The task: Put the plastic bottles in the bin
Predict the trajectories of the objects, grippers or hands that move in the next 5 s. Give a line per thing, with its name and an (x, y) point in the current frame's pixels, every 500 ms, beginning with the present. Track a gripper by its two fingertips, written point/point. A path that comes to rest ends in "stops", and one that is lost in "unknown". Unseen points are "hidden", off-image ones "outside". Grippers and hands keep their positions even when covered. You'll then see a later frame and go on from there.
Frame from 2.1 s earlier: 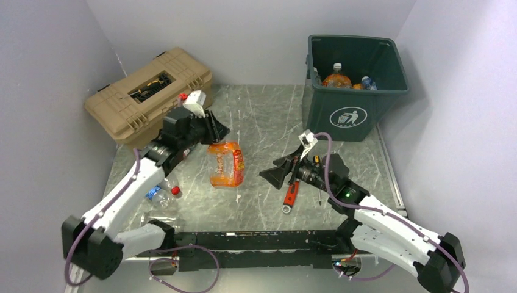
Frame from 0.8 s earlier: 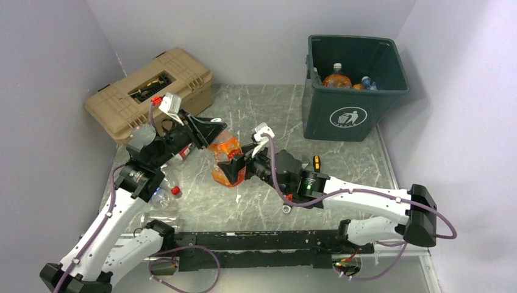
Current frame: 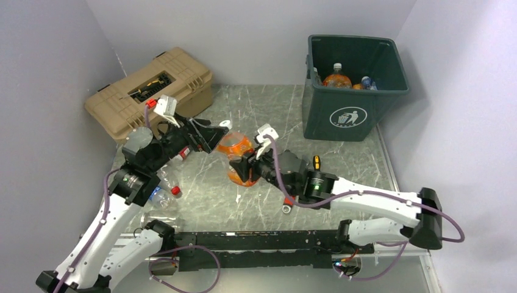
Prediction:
orange-label plastic bottle: (238, 157) (292, 125) (331, 82) (353, 50) hidden (363, 80) stops
red-capped bottle with red and teal label: (186, 144) (186, 144) (186, 144) (186, 144) (186, 144) (186, 144) (186, 144) (186, 144) (188, 144) (197, 143) (213, 142)
robot's left gripper: (209, 120)/(226, 127) (173, 118)/(199, 123) (174, 133)/(199, 137) (171, 135)/(196, 137) (160, 138)/(187, 137) (164, 138)/(191, 138) (184, 137)/(208, 143) (183, 136)/(204, 145) (179, 138)/(199, 145) (186, 145)/(199, 150) (211, 139)/(224, 144)
robot's right gripper: (231, 161)/(242, 153) (300, 123)/(314, 115) (312, 78)/(329, 76) (362, 34)/(377, 40) (342, 49)/(363, 58) (332, 37)/(357, 47) (270, 137)/(289, 132) (275, 161)/(292, 157) (275, 167)/(291, 162) (276, 166)/(291, 162) (275, 153)/(293, 146)

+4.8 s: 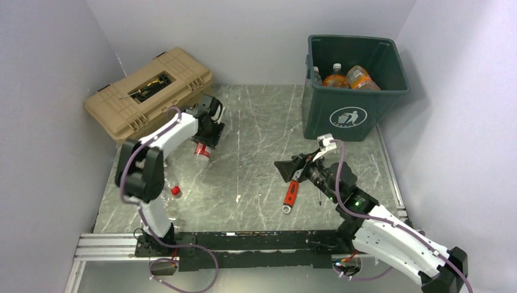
red-capped bottle with red and teal label: (206, 143) (227, 140) (232, 152) (232, 153) (232, 154) (248, 139) (307, 95) (357, 72) hidden hidden hidden
robot's left gripper: (199, 143)/(212, 148) (226, 143)/(235, 151) (235, 154)/(240, 166) (236, 155)/(240, 167) (236, 156)/(240, 168) (222, 144)/(235, 163) (206, 134)/(225, 149) (202, 135)/(222, 148) (199, 135)/(220, 147) (195, 135)/(217, 145) (172, 136)/(198, 135)
robot's right gripper: (275, 161)/(292, 156) (263, 144)/(279, 134) (235, 134)/(250, 124) (229, 125)/(240, 119) (229, 125)/(234, 122) (239, 120)/(245, 116) (315, 51)/(327, 51) (389, 35)/(400, 41) (404, 27)/(413, 34) (390, 36)/(412, 54) (308, 33)/(332, 38)

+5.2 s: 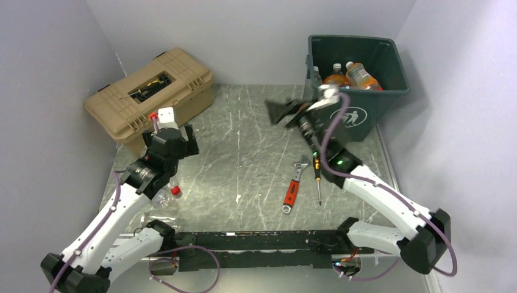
red-capped bottle with red label: (160, 170) (160, 170) (161, 168) (164, 166) (180, 160) (201, 133) (209, 128) (210, 130) (208, 130) (205, 130) (213, 126)
robot's left gripper: (164, 144)/(191, 139) (152, 166)/(176, 156) (157, 169)/(178, 159) (161, 175)/(178, 166) (176, 170)/(190, 164) (200, 139)/(214, 137) (222, 128)/(231, 135) (215, 138)/(221, 146) (215, 140)/(221, 147) (216, 139)/(222, 146) (209, 138)/(220, 148)
robot's right gripper: (266, 100)/(286, 98) (241, 160)/(260, 155) (238, 172)/(254, 166) (240, 173)/(255, 167) (241, 172)/(257, 166) (250, 174)/(263, 159) (231, 195)/(239, 176) (216, 183)/(227, 164) (212, 175)/(221, 157) (211, 173)/(216, 164) (215, 172)/(220, 164)

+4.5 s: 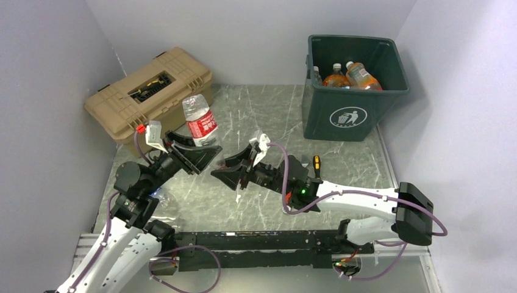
red-capped bottle with red label: (205, 130) (214, 125) (256, 72) (343, 32) (390, 20) (374, 34) (359, 48) (351, 55) stops
robot's left gripper: (216, 139)/(221, 146) (207, 137)/(219, 147) (184, 129)/(203, 137) (158, 134)/(185, 136) (148, 144)/(176, 143) (149, 144)/(177, 144) (149, 144)/(176, 143) (162, 166)/(188, 160) (148, 186)/(169, 171) (142, 189)/(157, 171) (147, 196)/(160, 177)
robot's right gripper: (211, 172)/(216, 163) (217, 171)/(222, 163) (241, 133)/(250, 128) (353, 46)/(366, 49) (366, 52)/(376, 56) (349, 51)/(371, 59) (342, 28)/(367, 39) (270, 114)/(292, 113) (267, 166)/(285, 166) (253, 180)/(270, 177) (255, 180)/(271, 177)

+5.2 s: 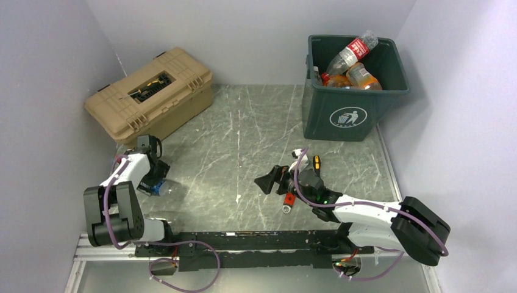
blue-capped bottle with blue label: (152, 185) (170, 169) (205, 139) (224, 135) (225, 136) (224, 139) (224, 141) (243, 130) (331, 53) hidden hidden
robot's left gripper: (151, 194)/(163, 177) (172, 181)/(182, 173) (207, 131)/(217, 132) (222, 143)/(229, 152) (224, 144)/(229, 156) (224, 146)/(229, 158) (223, 146)/(228, 159) (211, 134)/(227, 154) (182, 126)/(206, 134) (157, 136)/(183, 132) (153, 165)/(177, 152)
robot's right gripper: (255, 179)/(271, 176) (258, 172)/(274, 168) (270, 158)/(289, 151) (264, 159)/(283, 150) (261, 141)/(275, 126) (237, 126)/(251, 111) (226, 117)/(232, 111) (232, 115)/(238, 110) (376, 13)/(390, 16) (392, 23)/(402, 28) (366, 42)/(390, 54)

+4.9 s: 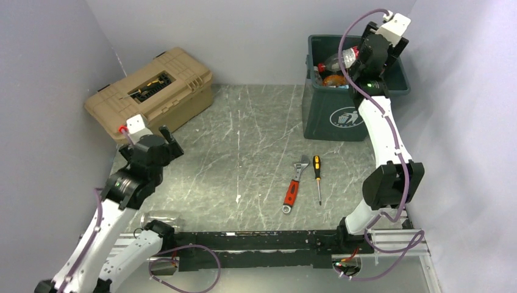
clear unlabelled plastic jar: (162, 219) (162, 219) (162, 219) (162, 219) (162, 219) (163, 219) (167, 218) (170, 217) (185, 210) (225, 182) (256, 152)
robot's left gripper: (149, 154)/(174, 142) (152, 186)/(174, 171) (142, 198)/(163, 179) (149, 206)/(164, 183) (139, 206)/(153, 185) (131, 195)/(151, 176) (134, 194)/(155, 176) (136, 194)/(157, 176) (137, 194)/(158, 176) (166, 162)/(187, 148) (225, 126)/(236, 120)
robot's right gripper: (375, 37)/(394, 47) (358, 41)/(384, 54) (280, 75)/(305, 76) (216, 187)/(230, 176) (188, 215)/(197, 201) (170, 218)/(177, 199) (170, 226)/(176, 206) (175, 230)/(180, 214) (193, 225)/(200, 210) (227, 195)/(240, 181) (253, 168)/(270, 157)

